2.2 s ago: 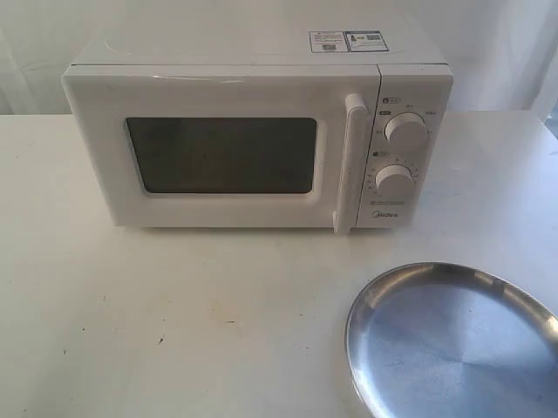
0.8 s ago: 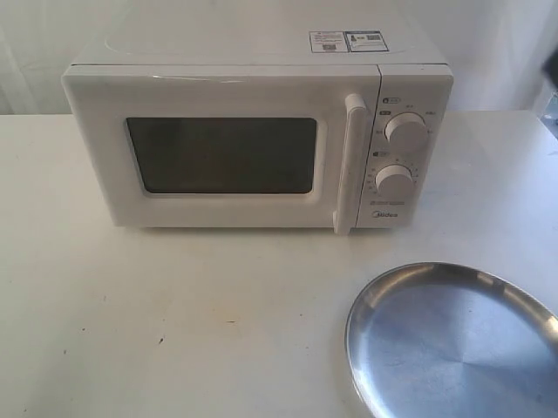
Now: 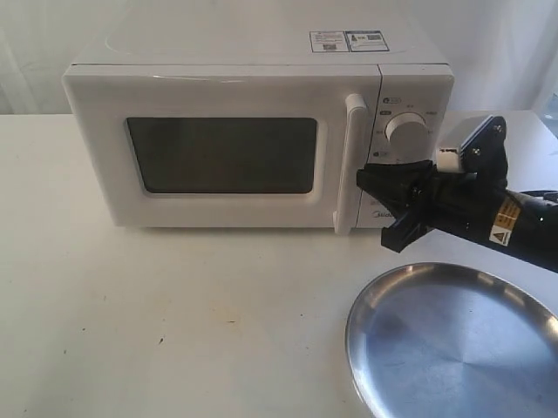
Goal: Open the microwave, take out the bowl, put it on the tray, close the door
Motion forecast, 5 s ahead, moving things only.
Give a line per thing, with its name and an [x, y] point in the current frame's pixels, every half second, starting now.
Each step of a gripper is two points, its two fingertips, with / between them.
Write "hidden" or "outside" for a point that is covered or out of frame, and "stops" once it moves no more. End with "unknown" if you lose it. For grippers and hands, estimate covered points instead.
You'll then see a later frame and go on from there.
robot's right gripper: [358, 177]/[363, 173] [349, 175]/[369, 157] [340, 182]/[350, 172] [335, 184]/[342, 176] [339, 187]/[344, 179] [314, 206]/[314, 206] [324, 195]/[324, 195] [341, 214]/[358, 184] [340, 192]/[356, 169] [346, 172]/[350, 167] [343, 174]/[347, 169]

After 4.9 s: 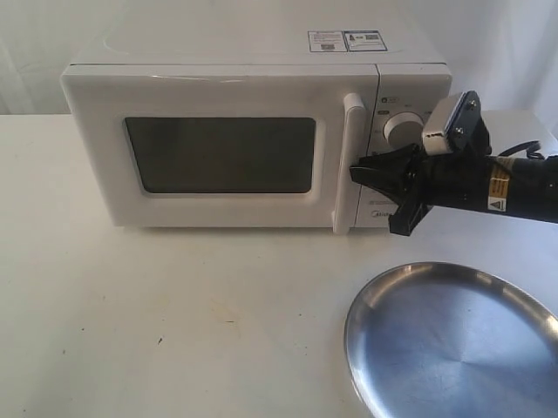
robot's right gripper: [345, 173]/[349, 168] [321, 185]/[337, 159] [318, 184]/[335, 161] [325, 186]/[341, 162] [351, 174]/[351, 174] [356, 186]/[371, 171] [339, 180]/[358, 164] [334, 173]/[343, 165] [329, 182]/[337, 172] [332, 186]/[339, 175] [337, 184]/[343, 173]

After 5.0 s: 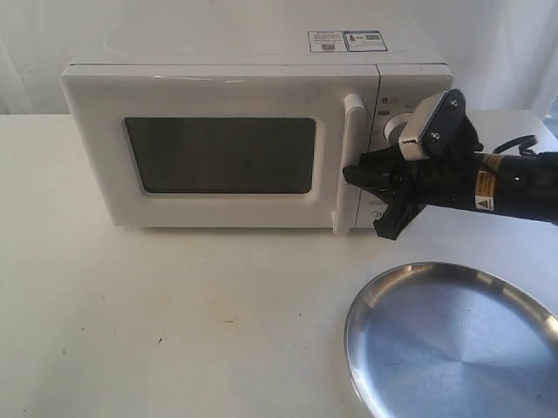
white microwave door: [224, 149] [224, 149] [224, 149] [224, 149] [224, 149] [224, 149] [224, 149] [218, 148] [212, 148] stops
robot's right gripper: [337, 184]/[343, 173] [302, 232]/[302, 232] [383, 199]/[383, 199] [366, 192]/[386, 166] [343, 181]/[361, 156] [344, 184]/[361, 161] [335, 177]/[343, 169] [333, 186]/[338, 178] [315, 189]/[320, 181] [303, 201]/[312, 188] [306, 197]/[316, 185]

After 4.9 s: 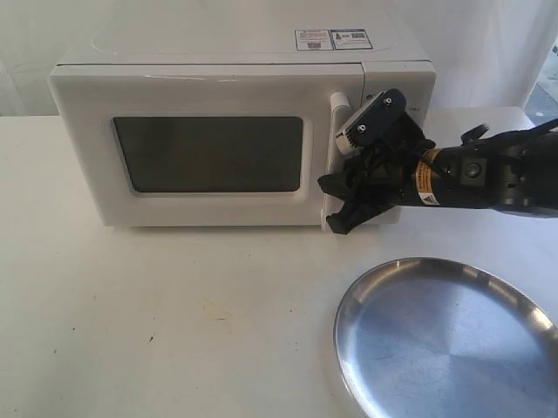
white microwave door: [210, 148] [214, 153] [216, 156] [217, 159] [218, 159] [218, 157] [218, 156] [218, 156] [215, 158] [176, 191] [60, 257]
robot's right gripper: [304, 200]/[314, 187] [319, 193]/[326, 182] [319, 211]/[325, 201] [329, 218]/[336, 209] [328, 215]/[336, 206] [337, 229]/[358, 207] [378, 162]/[378, 162] [371, 155]/[371, 155] [348, 164]/[348, 164] [319, 243]/[319, 243] [283, 346]/[283, 346]

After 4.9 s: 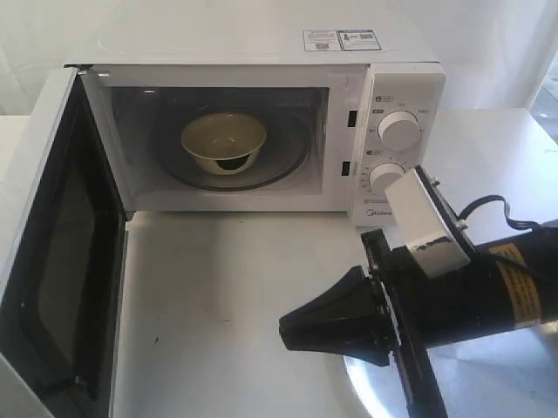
white microwave door: [58, 257] [70, 257] [77, 255] [80, 255] [75, 256] [72, 257] [72, 257] [72, 257] [72, 257] [72, 257] [95, 241]
cream bowl: [223, 143] [228, 143] [236, 142] [239, 141] [235, 142] [236, 138] [299, 177] [427, 292] [497, 361] stops
robot's right gripper: [281, 334]/[281, 334] [279, 292]/[279, 292] [229, 304]/[229, 304] [256, 203]/[256, 203] [199, 179]/[221, 144] [212, 173]/[229, 144] [208, 182]/[210, 179] [418, 336]/[421, 334] [410, 320]/[441, 303] [198, 215]/[198, 215] outside

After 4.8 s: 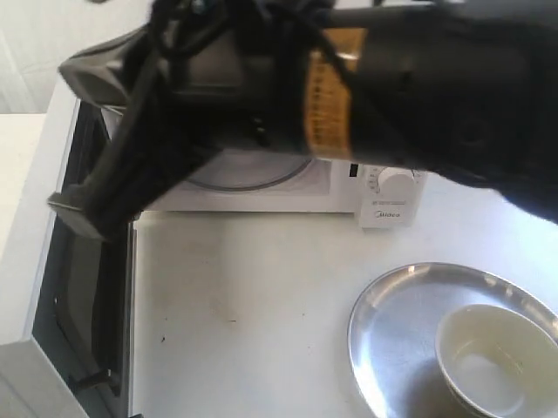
white microwave door: [72, 257] [128, 218] [183, 179] [228, 148] stops
robot's right gripper: [58, 83]/[58, 83] outside [9, 143]/[9, 143] [254, 113]/[254, 113] [174, 96]/[174, 96] [154, 94]/[155, 93] [362, 76]/[363, 76] outside outside outside outside

